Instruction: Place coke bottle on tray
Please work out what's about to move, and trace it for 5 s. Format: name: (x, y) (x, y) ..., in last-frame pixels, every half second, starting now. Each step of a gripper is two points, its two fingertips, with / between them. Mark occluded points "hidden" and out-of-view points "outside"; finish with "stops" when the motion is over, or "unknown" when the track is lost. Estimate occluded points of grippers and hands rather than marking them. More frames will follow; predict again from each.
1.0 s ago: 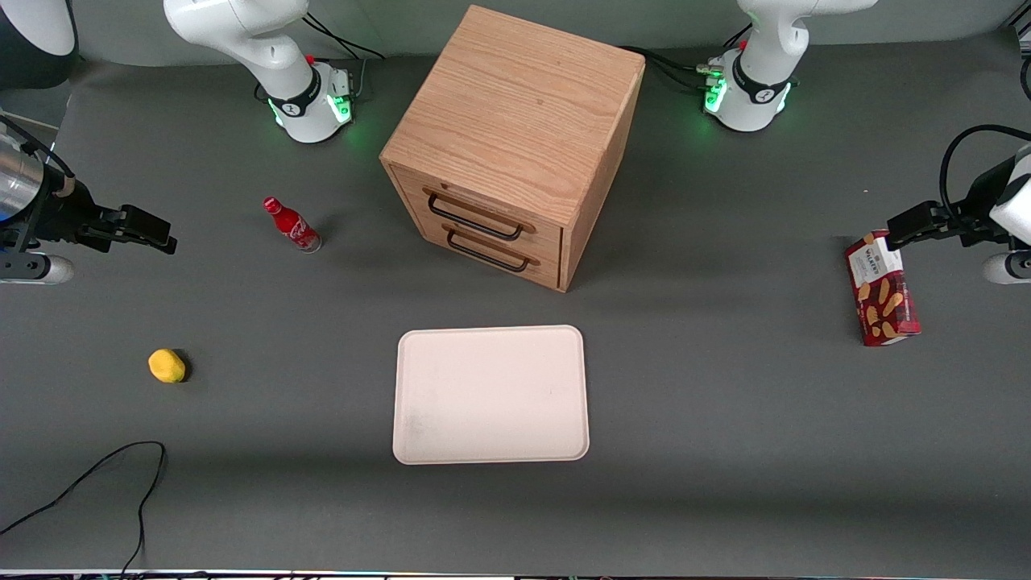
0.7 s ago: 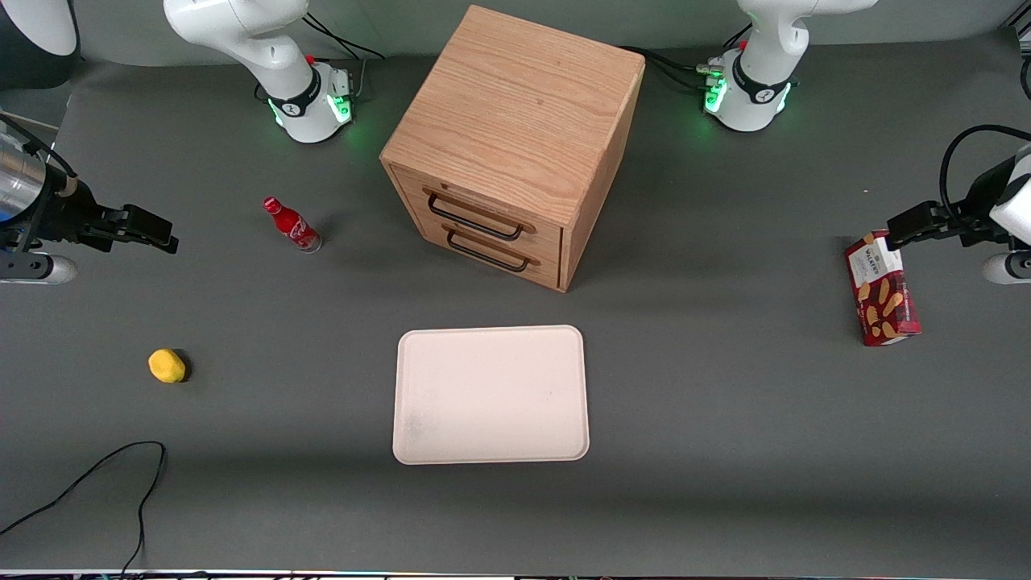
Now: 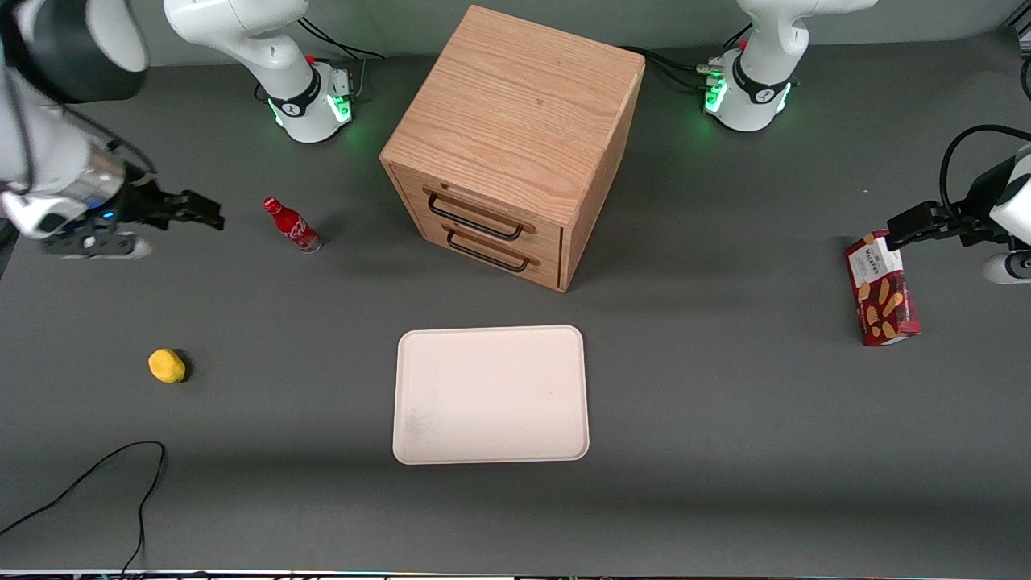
red coke bottle: (293, 226) (293, 226) (293, 226) (293, 226) (293, 226) (293, 226) (282, 232) (256, 246) (245, 270) (279, 325) (338, 384)
gripper: (169, 225)/(220, 225) (226, 216)/(271, 213) (248, 211)/(290, 208) (254, 210)/(296, 207) (258, 210)/(298, 207) (271, 212)/(292, 210) (273, 214)/(288, 213) (234, 229)/(251, 228) (212, 250)/(232, 248) (237, 299)/(260, 295) (314, 377)/(334, 372)

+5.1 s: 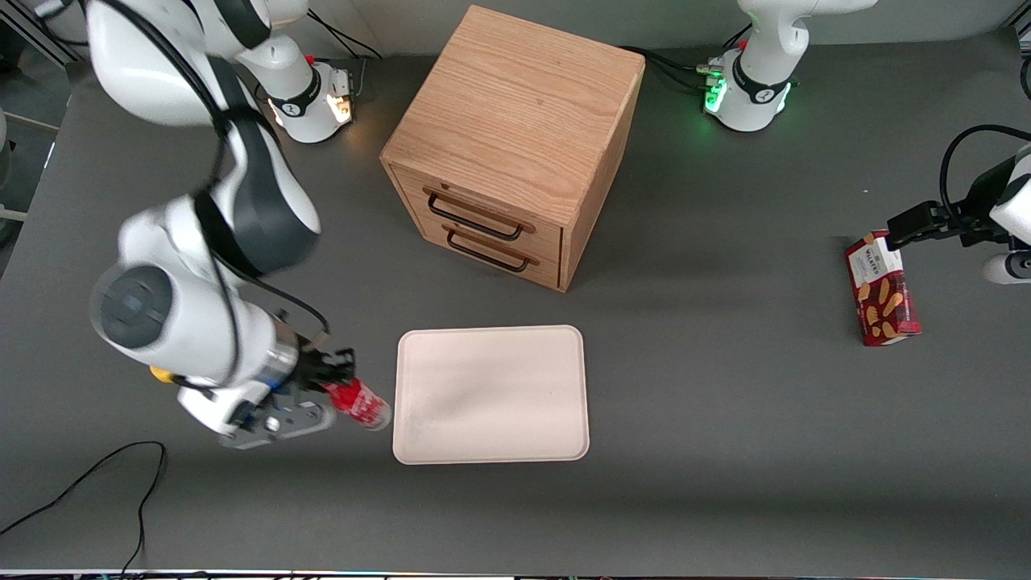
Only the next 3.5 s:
red coke bottle: (358, 401) (392, 424) (398, 422) (404, 421) stops
gripper: (336, 390)/(355, 385) (366, 411)/(383, 406) (373, 411)/(390, 407) (379, 413)/(403, 408) (365, 418)/(414, 408) (297, 387)/(352, 379) (196, 270)/(248, 269) (152, 215)/(206, 216)

